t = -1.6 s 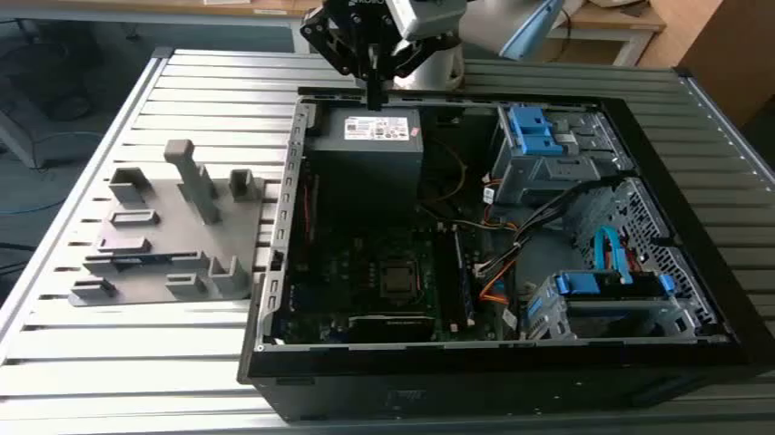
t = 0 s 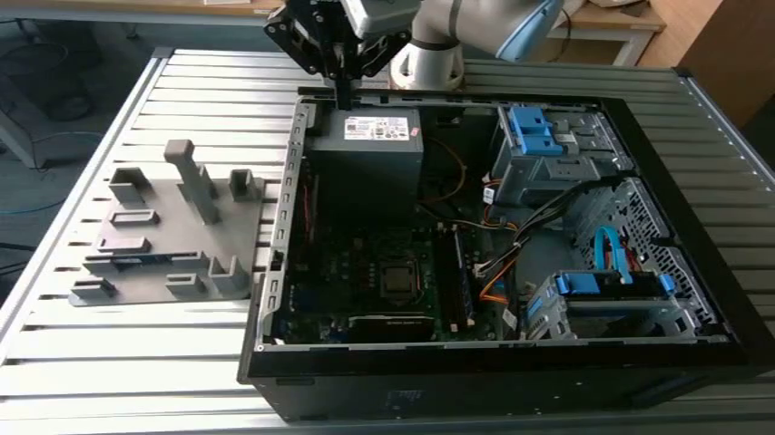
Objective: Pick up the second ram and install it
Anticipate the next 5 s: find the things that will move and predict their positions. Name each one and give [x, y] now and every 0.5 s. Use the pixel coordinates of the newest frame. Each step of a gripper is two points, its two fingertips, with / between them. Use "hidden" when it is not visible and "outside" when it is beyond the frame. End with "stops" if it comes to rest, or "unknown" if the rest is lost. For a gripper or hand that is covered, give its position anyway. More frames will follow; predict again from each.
gripper: [347, 104]/[346, 104] [339, 104]/[339, 104] [334, 103]/[334, 103] [329, 103]/[329, 103] [324, 103]/[324, 103] [317, 103]/[317, 103] [309, 103]/[309, 103] [303, 103]/[303, 103] [297, 103]/[297, 103] [293, 102]/[293, 102] [289, 102]/[289, 102]

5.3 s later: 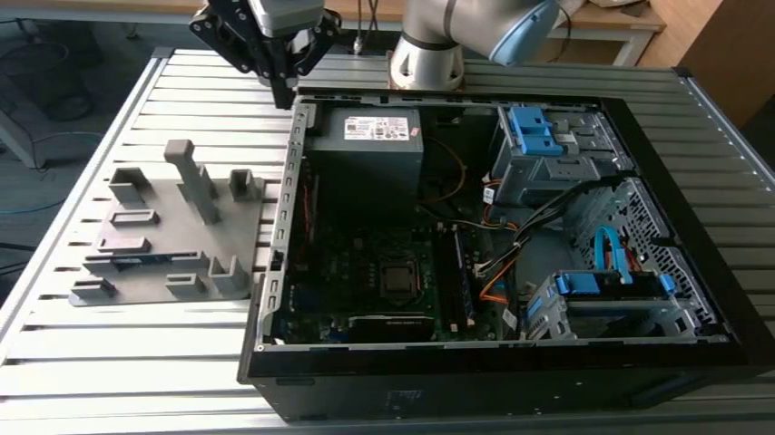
gripper: [287, 102]/[287, 102] [283, 103]/[283, 103] [279, 103]/[279, 103] [273, 104]/[273, 104] [264, 104]/[264, 104] [254, 105]/[254, 105] [242, 105]/[242, 105] [232, 107]/[232, 107] [224, 108]/[224, 108] [216, 109]/[216, 109] [207, 110]/[207, 110]

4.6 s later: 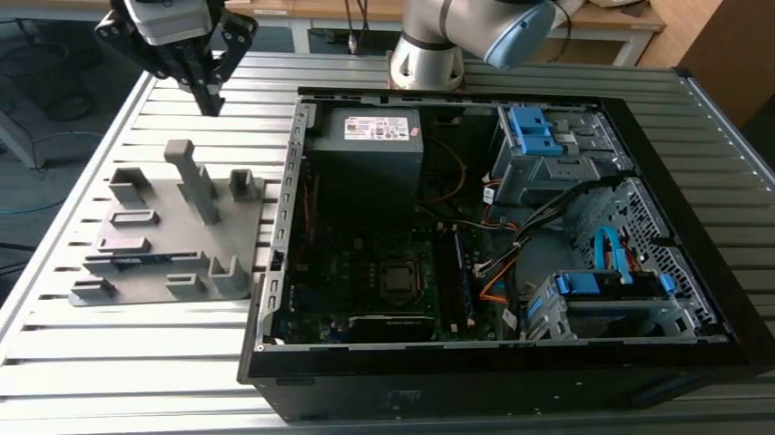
gripper: [214, 109]/[214, 109] [205, 111]/[205, 111] [197, 117]/[197, 117] [188, 122]/[188, 122] [178, 126]/[178, 126] [170, 129]/[169, 129] [161, 133]/[161, 133] [152, 136]/[151, 136] [141, 140]/[141, 140] [131, 144]/[131, 144] [124, 149]/[123, 149]

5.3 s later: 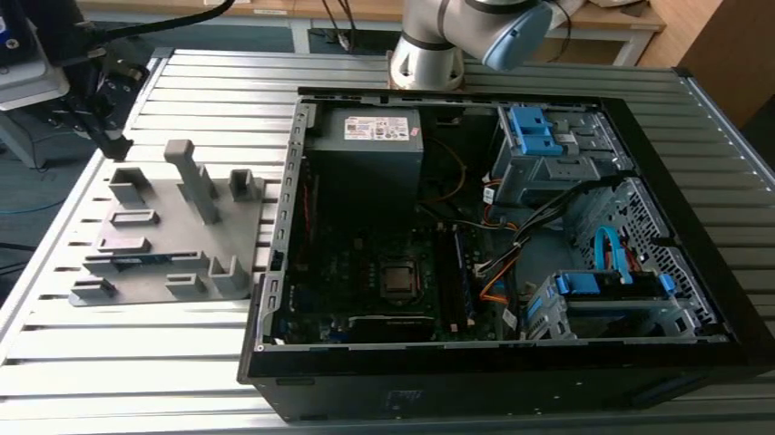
gripper: [121, 152]/[121, 152] [119, 158]/[119, 158] [118, 166]/[118, 166] [118, 174]/[118, 174] [119, 181]/[119, 181] [119, 185]/[119, 185] [120, 190]/[119, 190] [121, 196]/[121, 196] [124, 201]/[124, 201] [127, 205]/[127, 205] [130, 209]/[130, 209]

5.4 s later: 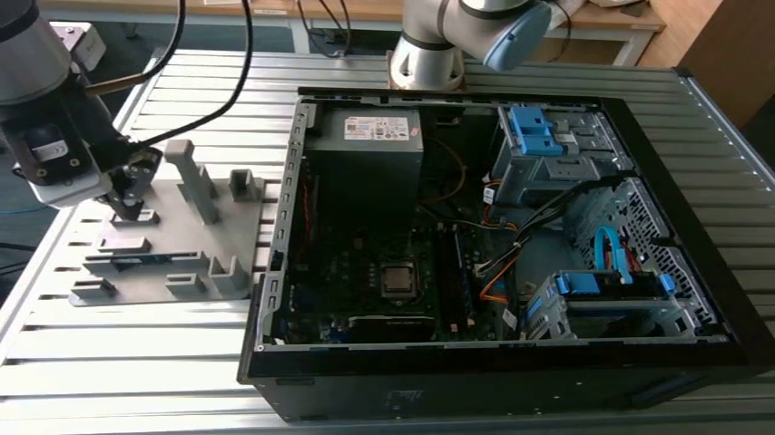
gripper: [133, 213]/[132, 213] [135, 217]/[135, 217] [138, 221]/[138, 221] [141, 224]/[141, 224] [143, 227]/[143, 227] [145, 230]/[145, 230] [147, 233]/[147, 233] [149, 236]/[149, 236] stops

